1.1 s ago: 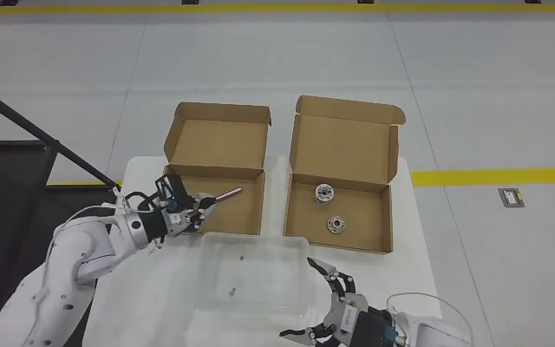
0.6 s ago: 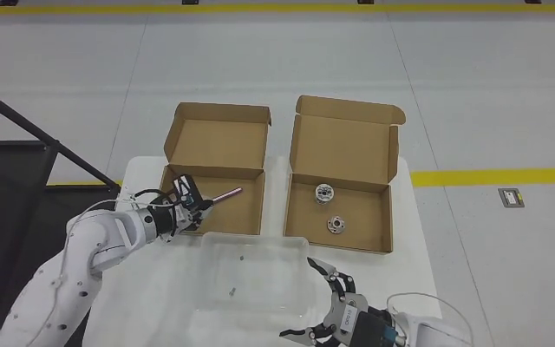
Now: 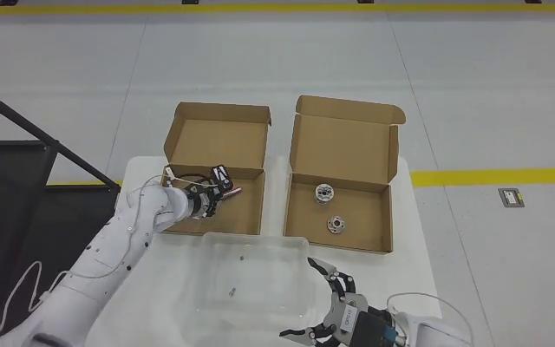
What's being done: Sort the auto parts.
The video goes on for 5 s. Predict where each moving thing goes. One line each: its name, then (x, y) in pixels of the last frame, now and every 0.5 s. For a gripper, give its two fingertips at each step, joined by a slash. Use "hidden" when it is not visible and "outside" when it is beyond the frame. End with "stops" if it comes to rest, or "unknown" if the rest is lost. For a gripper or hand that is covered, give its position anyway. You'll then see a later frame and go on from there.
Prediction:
robot's left gripper: (221, 199)/(221, 199) (230, 203)/(230, 204) (229, 189)/(237, 208) (251, 186)/(255, 209) (252, 240)/(248, 288) (248, 235)/(247, 293) (246, 257)/(257, 316) (235, 260)/(260, 308) (229, 264)/(259, 305) (218, 272)/(248, 298) (221, 277)/(243, 295)

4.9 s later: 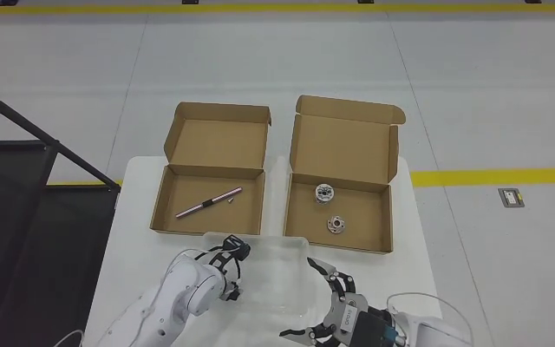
robot's left gripper: (218, 275)/(245, 296) (223, 284)/(241, 298) (224, 286)/(239, 297) (229, 290)/(232, 292) (229, 289)/(230, 289) (247, 270)/(247, 271) (242, 283)/(242, 285) (218, 246)/(219, 247) (205, 215)/(206, 216) (215, 212)/(215, 213) (218, 203)/(219, 204)

